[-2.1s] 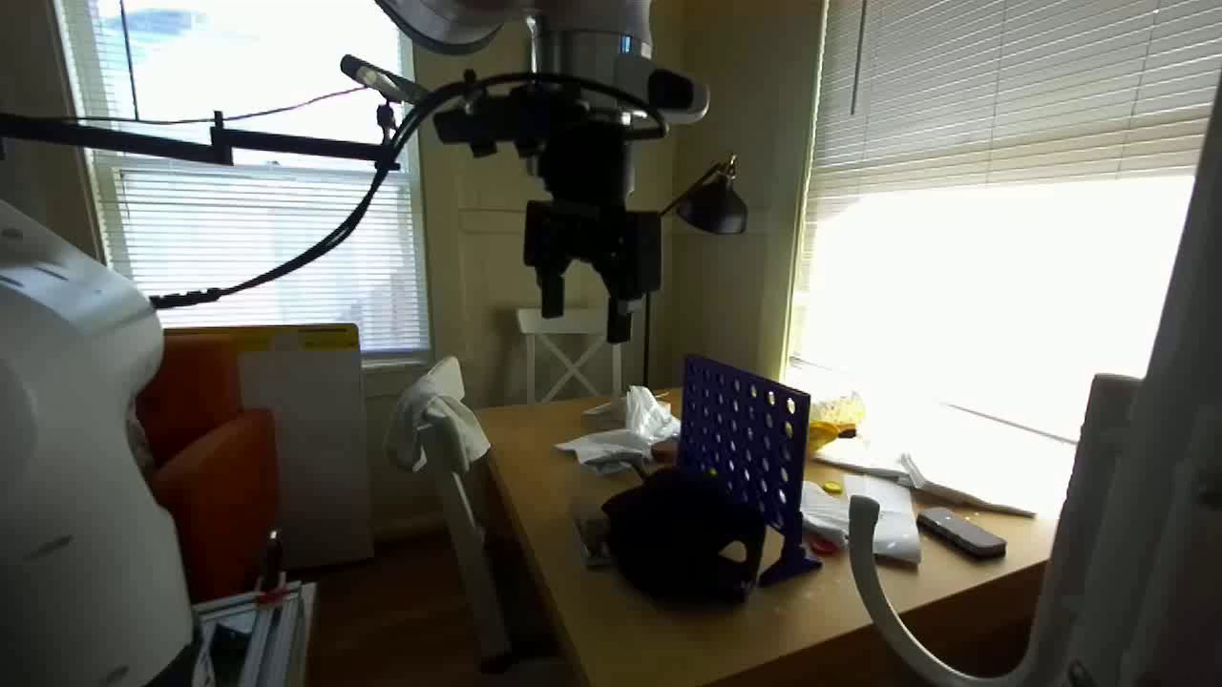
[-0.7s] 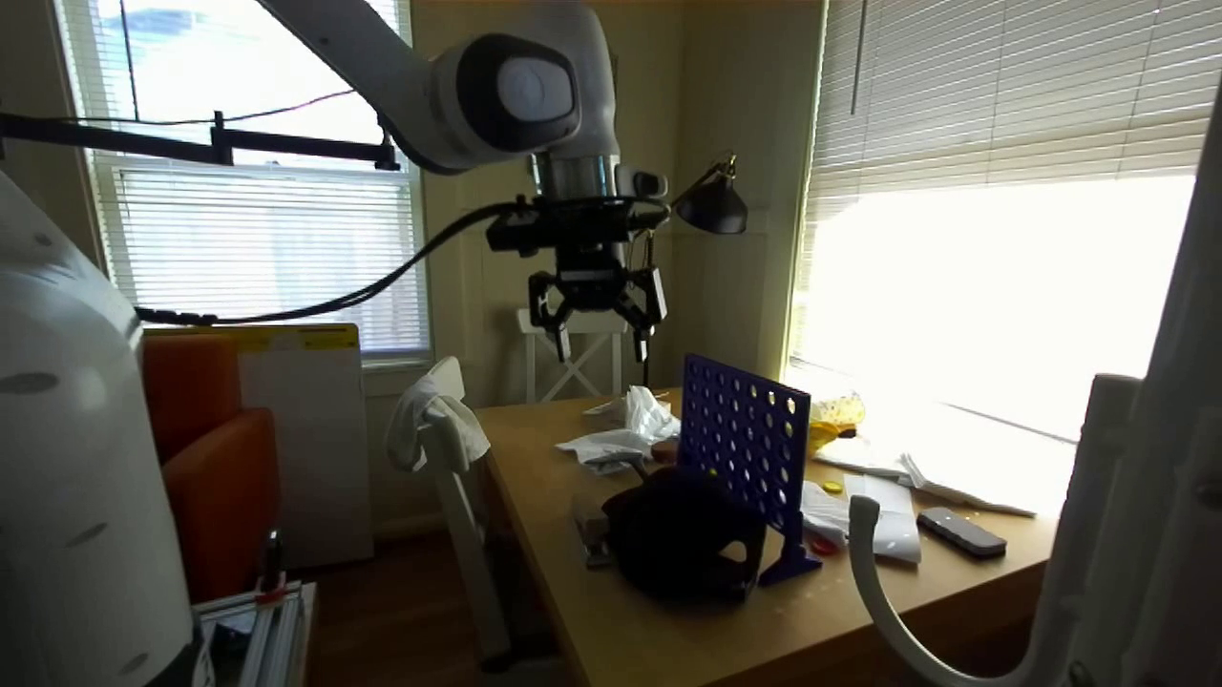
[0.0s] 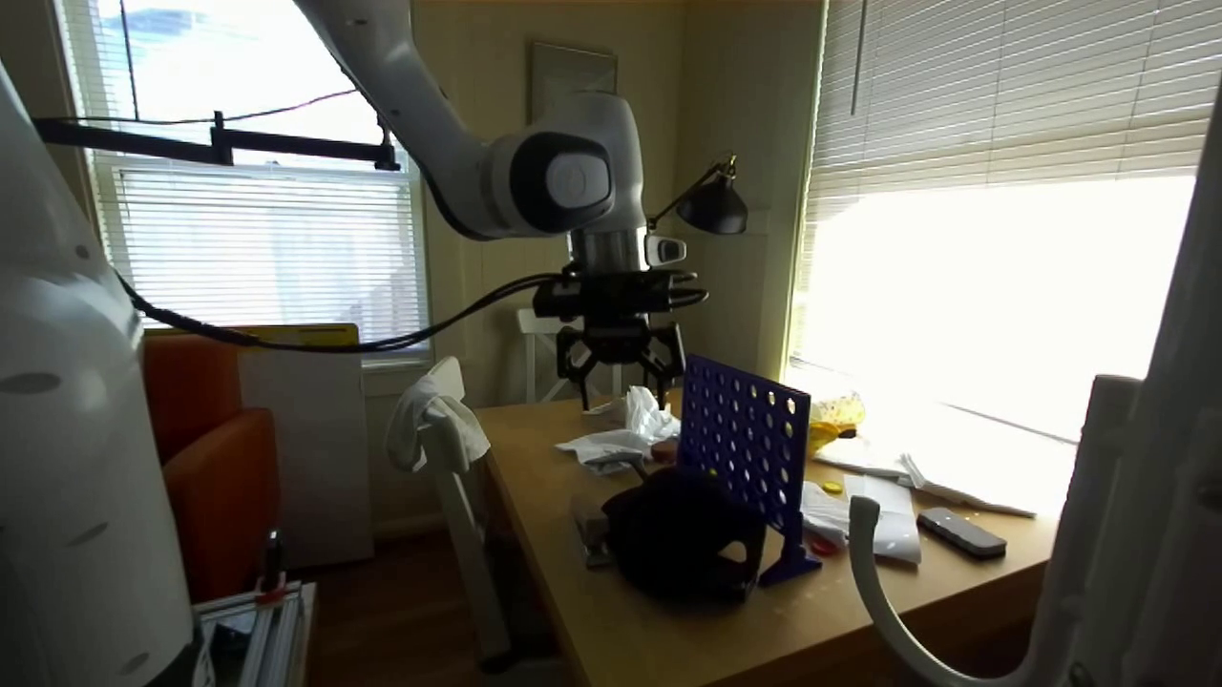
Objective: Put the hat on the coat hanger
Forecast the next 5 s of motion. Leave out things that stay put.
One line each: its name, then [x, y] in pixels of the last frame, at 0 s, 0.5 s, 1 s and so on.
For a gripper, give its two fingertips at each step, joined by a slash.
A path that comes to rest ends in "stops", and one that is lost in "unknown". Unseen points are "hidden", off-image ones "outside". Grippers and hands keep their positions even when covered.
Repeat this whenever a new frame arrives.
gripper: [660, 406]/[592, 407] [686, 406]/[621, 416] [716, 441]/[652, 454] [723, 457]/[663, 474] [728, 474]/[666, 489] [705, 476]/[652, 490] [704, 482]/[655, 495] [706, 483]/[655, 497] [703, 490]/[659, 502] [696, 494]/[673, 501] [689, 492]/[678, 495]

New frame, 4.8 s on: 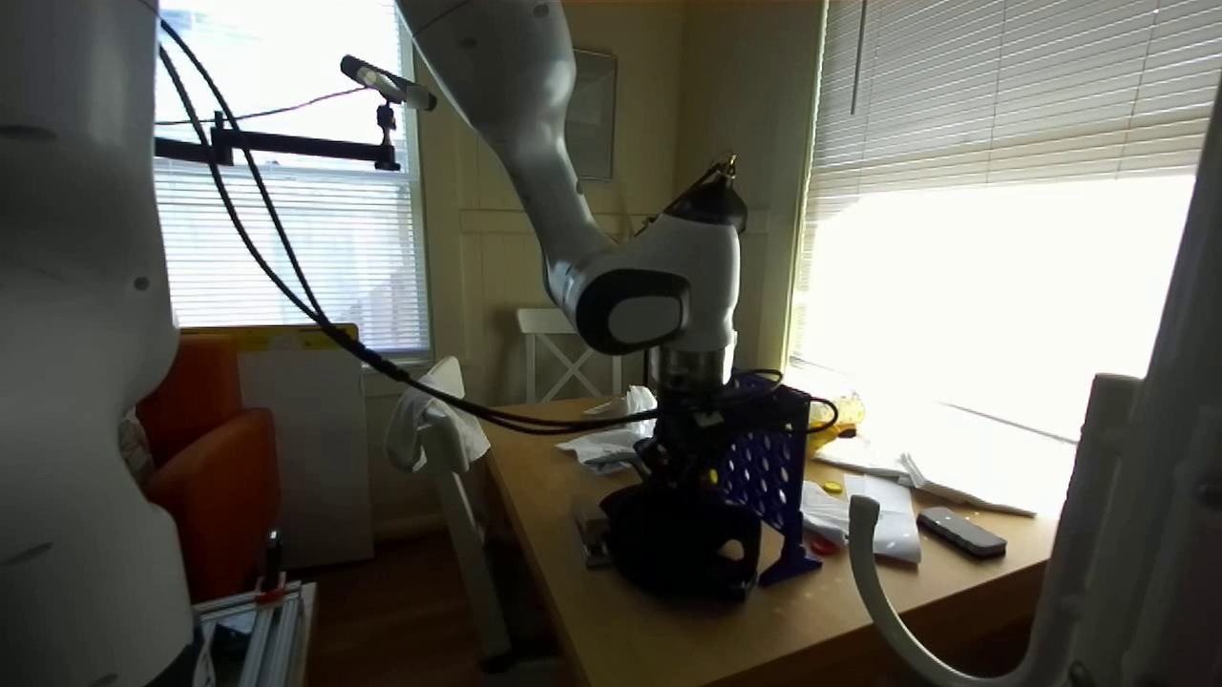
black cap: [678, 536] [679, 503] [699, 454] [723, 398] [737, 336] [739, 327] [754, 335] [779, 368] [794, 407] [815, 445] [822, 477]
gripper: [689, 495]/[678, 498] [695, 464]/[684, 466] [719, 402]/[707, 405] [735, 342]/[723, 347] [733, 268]/[720, 276] [731, 236]/[719, 246] [742, 263]/[732, 271] [760, 294]/[751, 301] [772, 326]/[763, 332] [793, 361]/[783, 368] [798, 395]/[788, 402]

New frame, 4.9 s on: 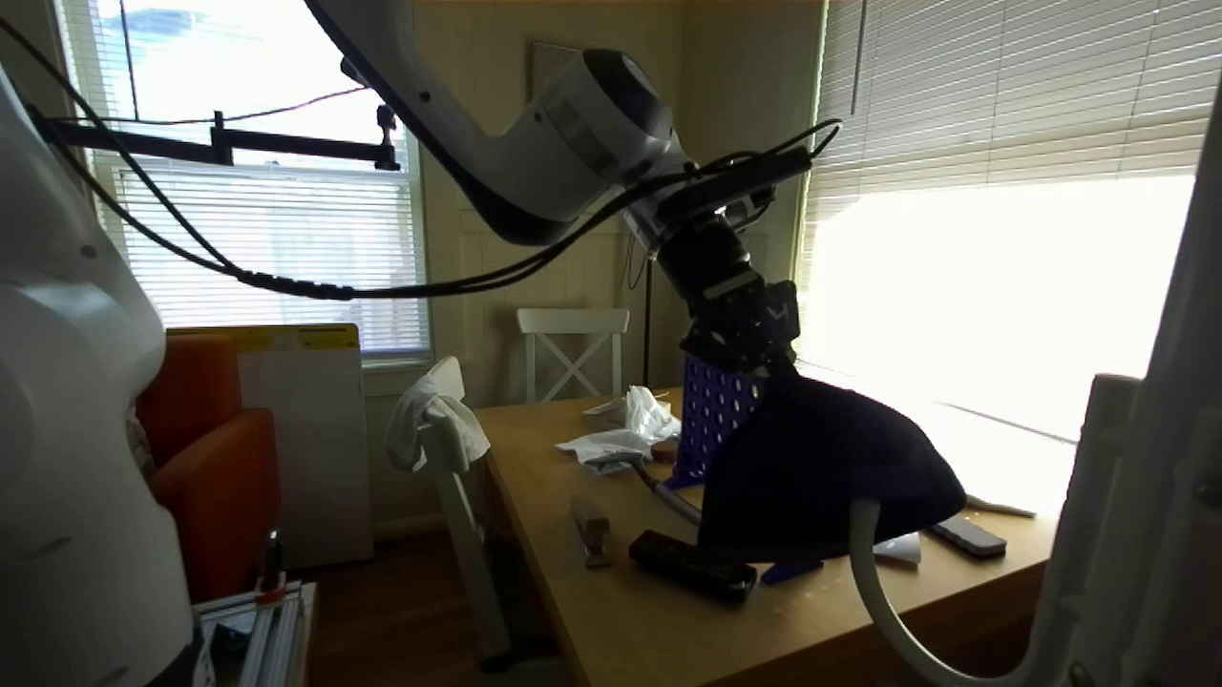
black cap: [823, 473] [817, 501] [811, 521] [806, 545] [807, 568] [808, 590] stops
gripper: [798, 391]/[788, 397] [797, 417]/[786, 424] [796, 437]/[785, 444] [791, 464]/[779, 470] [796, 480]/[774, 491] [820, 391]/[756, 422] [744, 316]/[657, 331] [720, 310]/[637, 313] [720, 320]/[637, 322] [717, 375]/[646, 380] [711, 450]/[681, 455]

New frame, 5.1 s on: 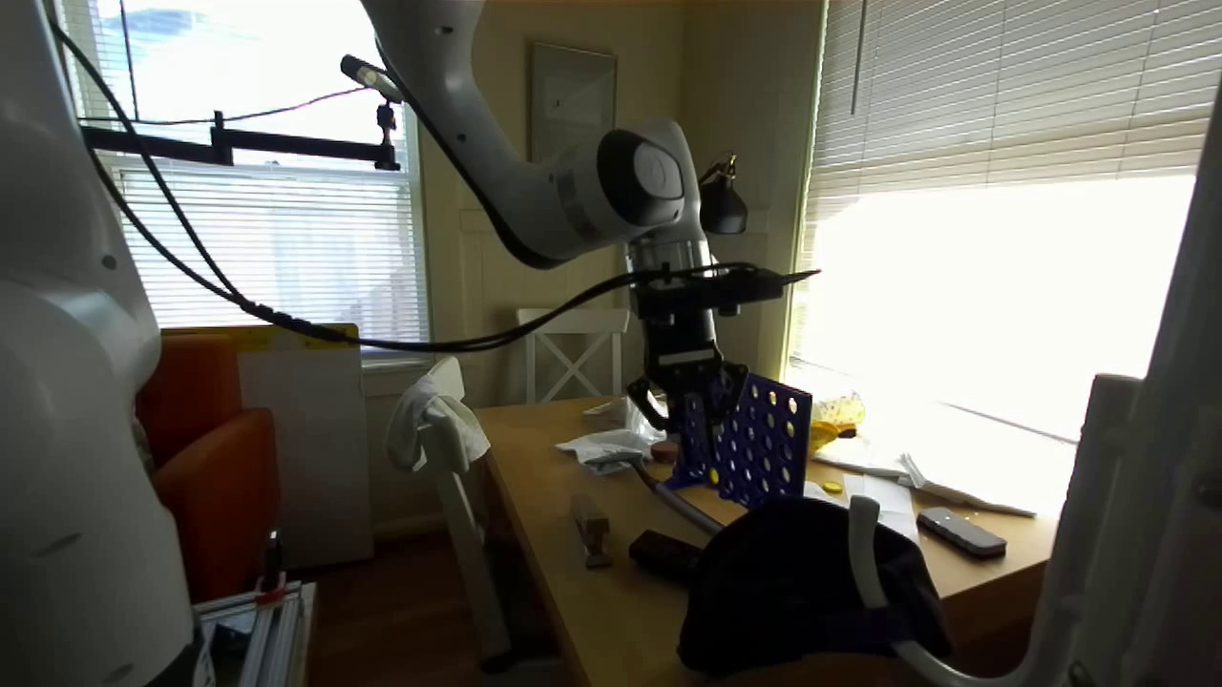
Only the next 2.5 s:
black cap: [810, 592] [810, 593] [812, 614] [844, 636] [876, 657] [897, 672]
gripper: [712, 459]/[688, 464] [745, 508]/[742, 509] [745, 550]/[743, 551] [766, 569]/[764, 570] [786, 574]/[784, 575] [766, 531]/[761, 532]

